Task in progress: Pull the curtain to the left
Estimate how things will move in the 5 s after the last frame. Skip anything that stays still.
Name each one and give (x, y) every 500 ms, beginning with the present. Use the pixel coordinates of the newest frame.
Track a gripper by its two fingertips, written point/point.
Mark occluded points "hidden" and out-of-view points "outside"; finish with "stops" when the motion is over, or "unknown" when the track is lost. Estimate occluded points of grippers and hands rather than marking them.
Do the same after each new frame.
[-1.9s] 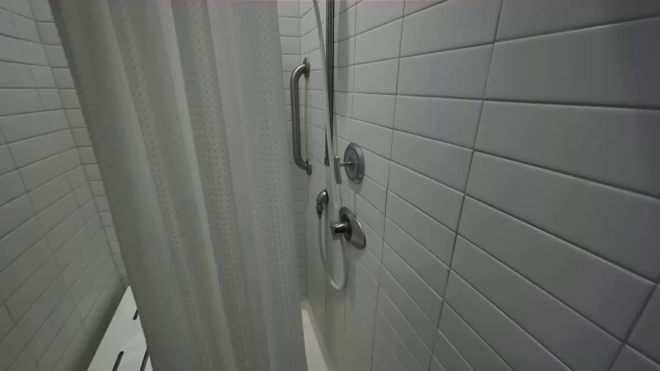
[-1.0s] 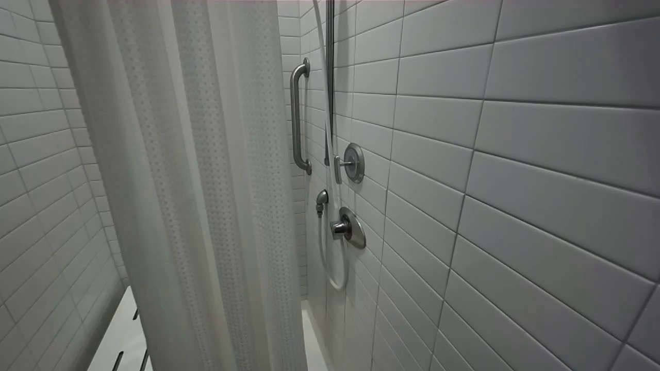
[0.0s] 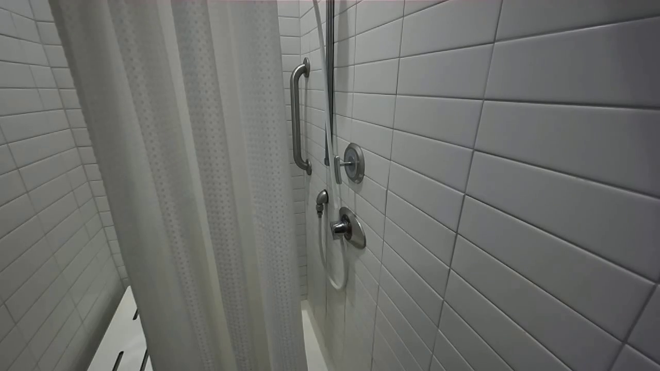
black robot gripper: outside outside outside outside outside (12, 54)/(11, 59) (15, 47)/(14, 52) (18, 42)/(17, 47) (19, 39)/(19, 44) outside outside

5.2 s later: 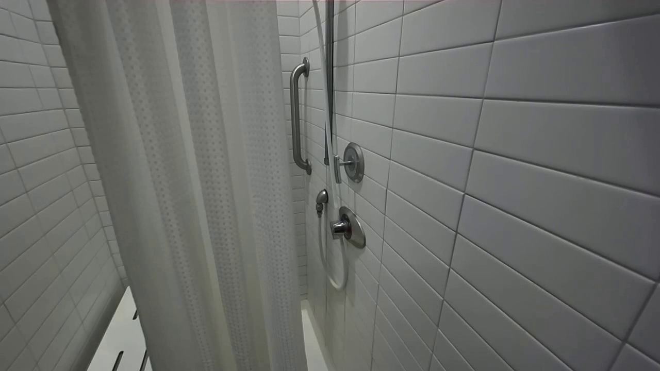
white shower curtain: (194, 177) (194, 177) (193, 177) (190, 177) (182, 177) (171, 177) (157, 178) (145, 181) (140, 184) (135, 185) (130, 185)

